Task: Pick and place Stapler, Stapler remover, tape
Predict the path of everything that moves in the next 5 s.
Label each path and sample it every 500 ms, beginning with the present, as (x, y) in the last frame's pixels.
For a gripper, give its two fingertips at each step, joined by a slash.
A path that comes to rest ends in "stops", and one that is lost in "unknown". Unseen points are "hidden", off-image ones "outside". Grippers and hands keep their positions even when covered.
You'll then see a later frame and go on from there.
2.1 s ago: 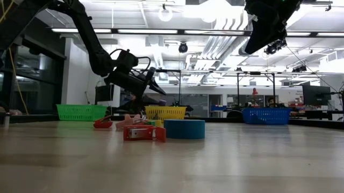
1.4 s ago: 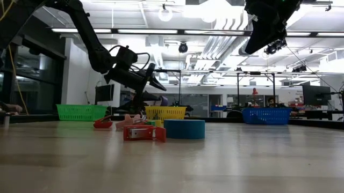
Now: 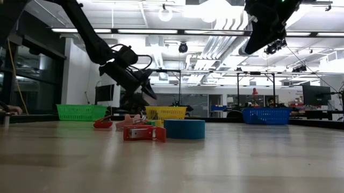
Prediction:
blue tape roll: (184, 129) (184, 129) (184, 129) (184, 129) (184, 129) (184, 129) (184, 129) (185, 129) (186, 129) (190, 126) (188, 114)
robot's left gripper: (149, 106)/(156, 99) (151, 93)/(156, 88) (151, 91)/(154, 85) (152, 80)/(152, 75) (131, 59)/(131, 54) (111, 62)/(108, 57) (108, 60)/(105, 55) stops
robot's right gripper: (246, 53)/(248, 54) (245, 53)/(247, 54) (244, 52)/(246, 54) (225, 52)/(227, 55) (206, 71)/(207, 74) (193, 91)/(192, 98) (188, 118)/(189, 119) (188, 123)/(188, 123) (192, 127)/(192, 127) (195, 129)/(195, 129) (193, 117)/(193, 117)

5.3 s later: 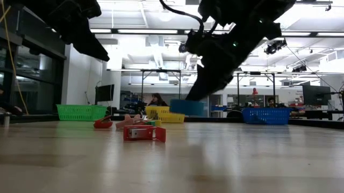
blue tape roll: (187, 107) (185, 93) (179, 81) (168, 83) (167, 93) (166, 102) (166, 105) (167, 108) hidden hidden hidden
robot's right gripper: (186, 104)/(186, 104) (183, 79)/(183, 79) (184, 74)/(184, 74) (171, 79)/(171, 79) (170, 96)/(170, 96) (169, 98)/(169, 98) (167, 101)/(167, 101) (166, 101)/(168, 100) (165, 85)/(169, 85) (167, 76)/(167, 77) (163, 74)/(159, 74)

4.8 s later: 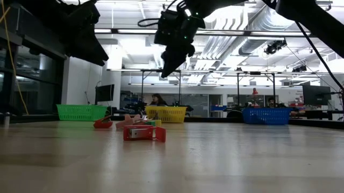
black staple remover: (151, 120) (151, 120) (151, 120) (151, 120) (151, 120) (151, 120) (153, 120) (157, 117) (186, 107) (215, 97) (231, 93)
robot's right gripper: (165, 75)/(163, 76) (157, 72)/(153, 71) (161, 91)/(155, 91) (161, 118)/(154, 114) (157, 117)/(150, 113) (158, 117)/(151, 113) (162, 124)/(156, 122) (169, 125)/(168, 125) (188, 109)/(187, 109) (222, 98)/(222, 98) (241, 92)/(241, 92)

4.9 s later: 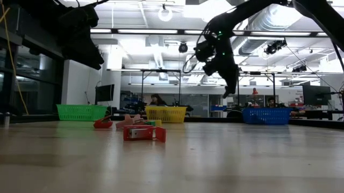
black staple remover: (227, 93) (244, 93) (249, 94) hidden hidden hidden hidden hidden hidden hidden hidden
robot's left gripper: (100, 68)/(103, 63) (101, 68)/(103, 63) (101, 68)/(103, 63) (101, 68)/(103, 63) (100, 68)/(103, 62) (100, 68)/(104, 62) (101, 68)/(104, 62) (100, 68)/(103, 63) (101, 68)/(101, 64) (109, 79)/(102, 78) (120, 105)/(108, 108)
robot's right gripper: (236, 92)/(236, 92) (252, 91)/(253, 91) (254, 91)/(255, 92) (254, 92)/(256, 92) (282, 108)/(284, 108) (273, 105)/(275, 105) (266, 105)/(273, 105) (257, 92)/(264, 93) (243, 67)/(248, 69) (237, 55)/(240, 59) (234, 51)/(237, 55)

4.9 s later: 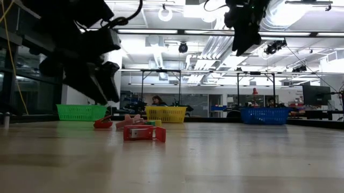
pink staple remover: (129, 122) (130, 122) (131, 122) (129, 122) (129, 120) (151, 90) (187, 43) (196, 29) stops
robot's left gripper: (118, 102)/(107, 104) (125, 119)/(116, 125) (127, 124)/(114, 129) (130, 126)/(118, 131) (125, 129)/(121, 130) (159, 88)/(157, 88) (188, 45)/(188, 45) (190, 36)/(191, 35) stops
robot's right gripper: (234, 52)/(237, 56) (233, 50)/(236, 54) (233, 50)/(236, 54) (233, 50)/(236, 54) (233, 50)/(236, 54) (226, 42)/(227, 48) (210, 21)/(208, 27) (207, 20)/(203, 23) (200, 25)/(197, 28) stops

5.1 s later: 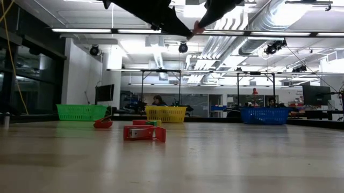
pink staple remover: (197, 29) (225, 59) (253, 89) (262, 104) hidden hidden hidden hidden hidden hidden hidden
robot's left gripper: (189, 35)/(191, 35) (185, 42)/(187, 42) (185, 42)/(187, 42) (181, 48)/(183, 49) (173, 58)/(175, 58) (145, 78)/(145, 79) (115, 88)/(112, 90) (105, 111)/(101, 112) (101, 121)/(97, 122) stops
robot's right gripper: (200, 27)/(199, 28) (225, 54)/(226, 54) (251, 86)/(253, 85) (259, 103)/(262, 103) (259, 103)/(265, 102) (250, 97)/(259, 98) (243, 83)/(250, 84) (241, 64)/(246, 68) (251, 33)/(251, 43) (254, 26)/(251, 40) (261, 30)/(256, 45)

